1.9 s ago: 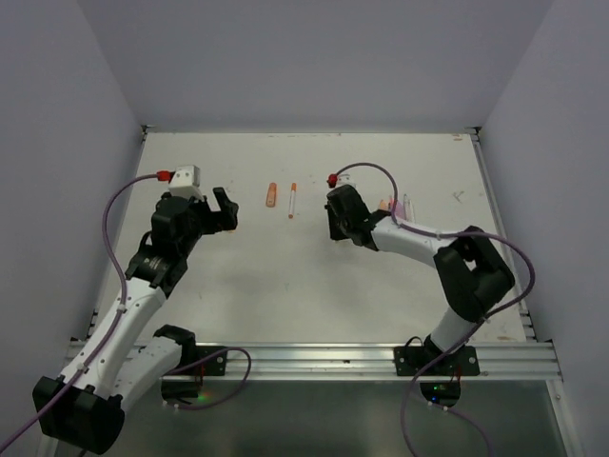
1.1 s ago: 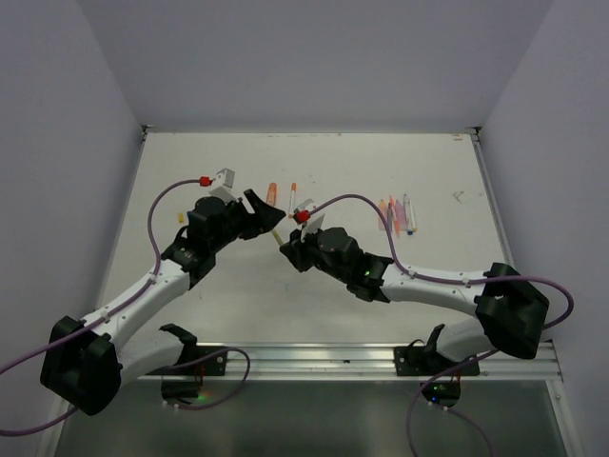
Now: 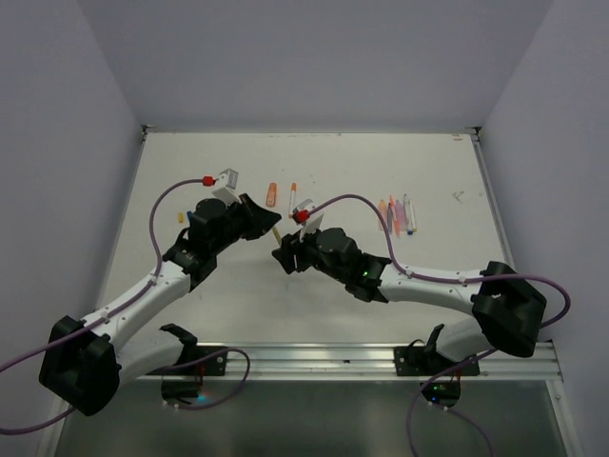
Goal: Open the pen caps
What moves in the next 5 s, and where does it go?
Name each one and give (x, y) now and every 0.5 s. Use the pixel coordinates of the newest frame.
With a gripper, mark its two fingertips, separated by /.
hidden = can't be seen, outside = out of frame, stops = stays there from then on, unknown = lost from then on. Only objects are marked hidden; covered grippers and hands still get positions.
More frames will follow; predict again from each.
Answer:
yellow highlighter pen: (281, 243) (282, 240) (283, 238) (290, 241) (308, 266) (329, 249) (342, 243) (347, 240) (355, 236) hidden (376, 217)
translucent yellowish pen cap: (274, 228) (276, 226) (276, 224) (279, 221) hidden hidden hidden (241, 227) stops
robot's left gripper: (277, 216)/(279, 215) (280, 213)/(281, 213) (278, 211)/(280, 211) (279, 201)/(281, 201) (215, 127)/(217, 126) (244, 191)/(246, 190) (242, 218)/(245, 218) (237, 222)/(243, 222) (234, 213)/(246, 213) (197, 174)/(232, 169) (155, 210)/(193, 199)
robot's right gripper: (273, 252)/(287, 241) (273, 247)/(278, 243) (276, 247)/(279, 245) (278, 243)/(281, 241) (304, 279)/(306, 277) (325, 259)/(328, 258) (340, 253)/(343, 253) (342, 252)/(345, 251) (354, 244)/(358, 243) (368, 222)/(371, 223) (372, 220)/(376, 220)

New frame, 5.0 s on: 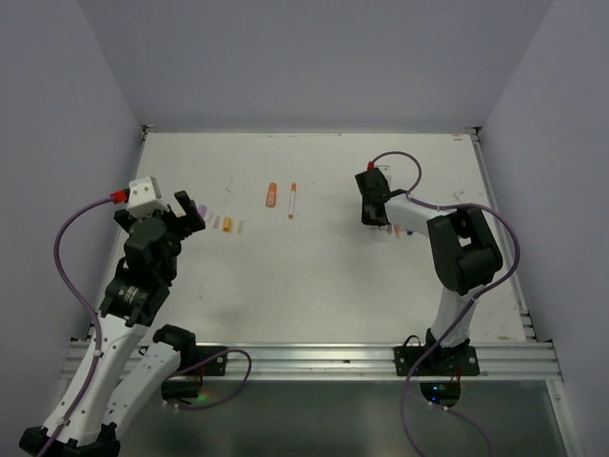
white marker with orange end: (292, 202) (292, 202) (292, 202) hidden hidden hidden (313, 233) (294, 238) stops
small orange marker cap: (294, 187) (294, 187) (294, 187) hidden hidden hidden (306, 219) (285, 224) stops
robot's left gripper: (154, 212)/(192, 200) (154, 214)/(192, 203) (160, 214)/(197, 204) (163, 214)/(200, 205) (165, 213)/(203, 205) (177, 212)/(213, 207) (235, 219)/(262, 214) (267, 220)/(286, 213) (277, 224)/(288, 219) (282, 219)/(289, 216) (283, 217)/(288, 215)
robot's right gripper: (372, 220)/(376, 220) (369, 216)/(379, 216) (330, 198)/(351, 196) (291, 204)/(309, 201) (289, 208)/(300, 206) (305, 217)/(306, 217) (312, 242)/(313, 242) (298, 246)/(299, 246) stops

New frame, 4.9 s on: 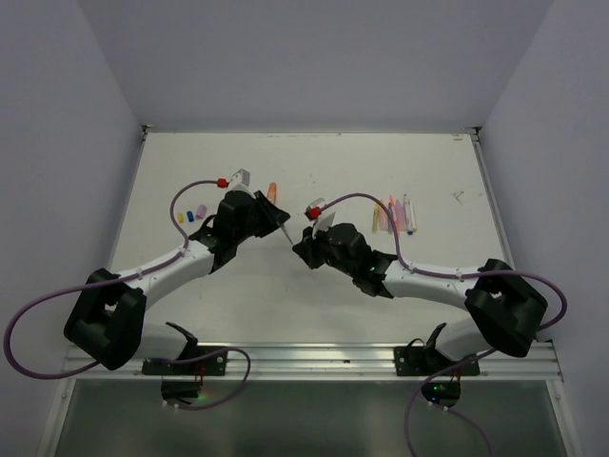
white marker with orange end: (291, 241) (291, 241) (290, 239) (290, 237) (290, 235) (291, 227) (301, 252) (307, 253) (304, 236) (301, 234) (299, 233)
small orange marker cap: (283, 225) (282, 225) (282, 225) hidden hidden (282, 210) (291, 240) (298, 241) (295, 223) (292, 220) (291, 219)
robot's left gripper: (283, 217)/(288, 215) (284, 215)/(287, 214) (284, 212)/(287, 211) (286, 209)/(289, 208) (283, 205)/(286, 205) (281, 195)/(283, 194) (218, 136)/(218, 136) (246, 159)/(261, 150) (281, 208)/(296, 202) (288, 210)/(298, 206) (293, 211)/(301, 207)
robot's right gripper: (294, 247)/(295, 246) (294, 248)/(296, 247) (283, 248)/(297, 239) (282, 236)/(285, 235) (282, 237)/(285, 235) (282, 230)/(286, 227) (304, 268)/(307, 266) (305, 258)/(308, 255) (297, 237)/(300, 235) (294, 235)/(297, 233) (292, 234)/(295, 232)

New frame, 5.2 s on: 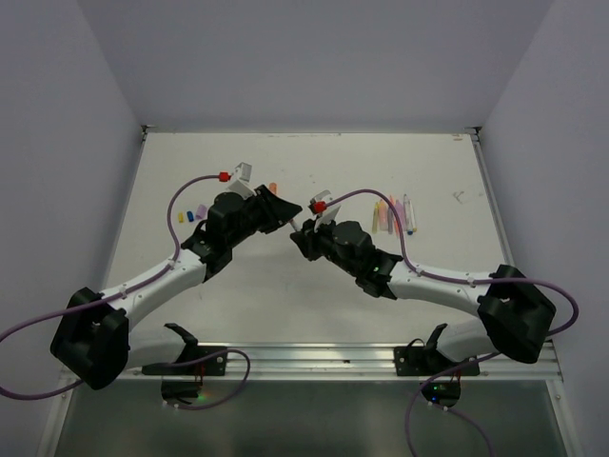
white marker with orange end: (299, 233) (299, 233) (299, 233) (296, 231) (294, 231) (294, 233) (293, 234) (293, 235) (295, 235) (301, 265) (314, 266)
robot's left gripper: (294, 210)/(300, 207) (295, 210)/(300, 208) (297, 209)/(299, 208) (291, 200)/(294, 200) (298, 202)/(300, 203) (300, 205)/(302, 206) (298, 205)/(300, 207) (298, 204)/(299, 206) (304, 208)/(305, 210) (282, 150)/(284, 153) (271, 138)/(274, 140)
robot's right gripper: (291, 235)/(295, 232) (291, 234)/(295, 232) (291, 234)/(294, 232) (290, 240)/(305, 229) (286, 243)/(297, 228) (281, 241)/(285, 232) (282, 241)/(283, 238) (280, 243)/(281, 240) (284, 248)/(285, 245) (292, 282)/(292, 280) (302, 279)/(304, 277)

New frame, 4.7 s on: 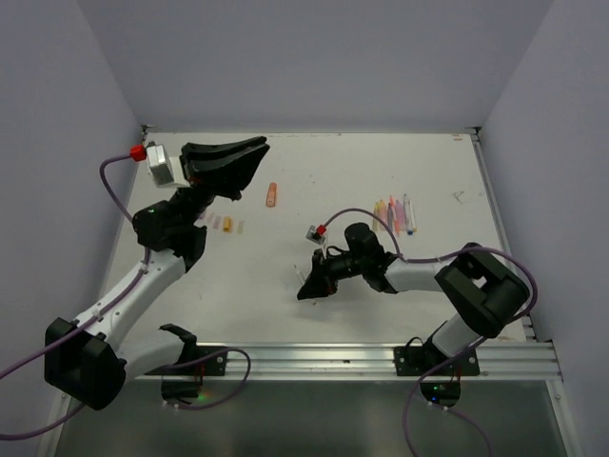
white marker with orange end: (304, 285) (323, 250) (335, 241) (338, 240) (340, 238) (354, 224) (365, 215) stops
robot's left gripper: (264, 137)/(266, 141) (266, 157)/(269, 158) (256, 217)/(259, 217) (253, 225)/(256, 225) (249, 225)/(257, 225) (244, 189)/(260, 188) (175, 184)/(214, 175) (179, 216)/(217, 212) (199, 219)/(234, 217) (240, 201)/(270, 199) (256, 201)/(278, 201)
robot's right gripper: (297, 295)/(298, 293) (313, 255)/(315, 253) (330, 247)/(333, 246) (332, 247)/(335, 245) (332, 247)/(336, 246) (349, 230)/(353, 229) (363, 218)/(366, 219) (363, 215)/(371, 215) (357, 196)/(377, 198) (360, 199)/(390, 202) (353, 202)/(382, 203)

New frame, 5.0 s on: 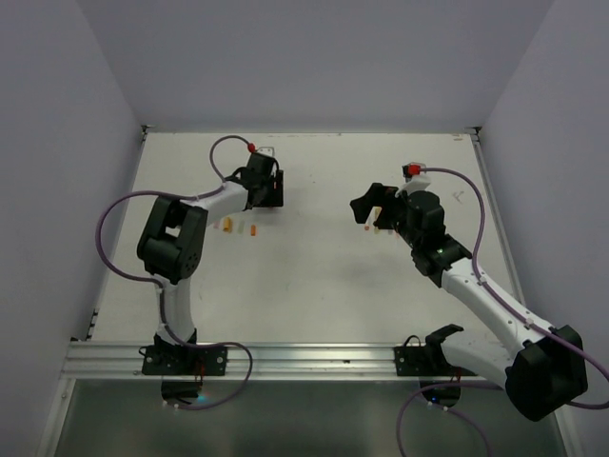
short thick orange highlighter: (271, 195) (271, 195) hidden (298, 214) (308, 218) stops
robot's left gripper: (257, 201)/(279, 201) (267, 196)/(279, 197) (277, 216)/(284, 218) (290, 219)/(296, 223) (304, 220)/(309, 226) (306, 220)/(311, 226) (308, 221)/(313, 227) (309, 221)/(313, 228) (283, 207)/(298, 219) (292, 210)/(298, 224) (297, 217)/(300, 227)
robot's right gripper: (352, 202)/(381, 203) (351, 201)/(380, 202) (347, 206)/(375, 207) (324, 219)/(343, 215) (317, 210)/(333, 207) (316, 213)/(327, 212) (316, 214)/(322, 214) (316, 214)/(318, 214) (318, 210)/(320, 209) (317, 208)/(318, 206) (315, 207)/(316, 205)

